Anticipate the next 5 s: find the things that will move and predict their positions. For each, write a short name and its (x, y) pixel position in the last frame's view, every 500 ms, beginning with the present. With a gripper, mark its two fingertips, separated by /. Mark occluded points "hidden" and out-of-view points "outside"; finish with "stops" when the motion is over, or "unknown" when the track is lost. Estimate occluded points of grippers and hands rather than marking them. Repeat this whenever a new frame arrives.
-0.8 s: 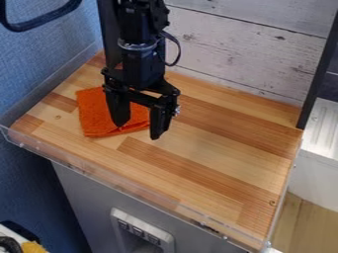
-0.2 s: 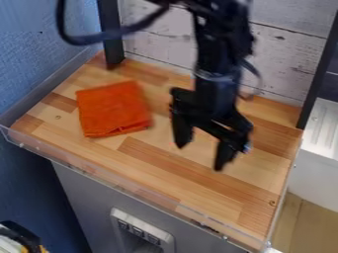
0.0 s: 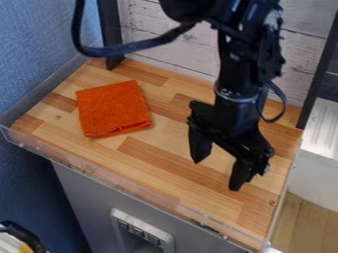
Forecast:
black robot gripper: (197, 163)/(234, 190) (208, 171)/(241, 203) (219, 170)/(248, 204) (219, 167)/(248, 200) (219, 164)/(248, 196) (219, 163)/(248, 196) (218, 165)/(247, 199) (218, 167)/(247, 202) (220, 169)/(250, 203) (222, 162)/(252, 194) (222, 157)/(253, 189)

